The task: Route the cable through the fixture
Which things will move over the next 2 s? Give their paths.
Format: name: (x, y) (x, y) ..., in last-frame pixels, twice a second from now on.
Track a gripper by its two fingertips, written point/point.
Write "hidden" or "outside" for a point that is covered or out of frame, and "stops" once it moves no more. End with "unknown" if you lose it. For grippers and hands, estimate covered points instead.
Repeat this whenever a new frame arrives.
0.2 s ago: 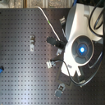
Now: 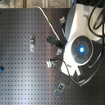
white cable: (67, 51) (65, 48) (61, 46) (59, 45) (58, 45)
robot's right gripper: (69, 53)/(69, 52) (66, 49)/(66, 48) (61, 46)/(61, 45) (58, 45)/(59, 44) (56, 44)/(57, 43)

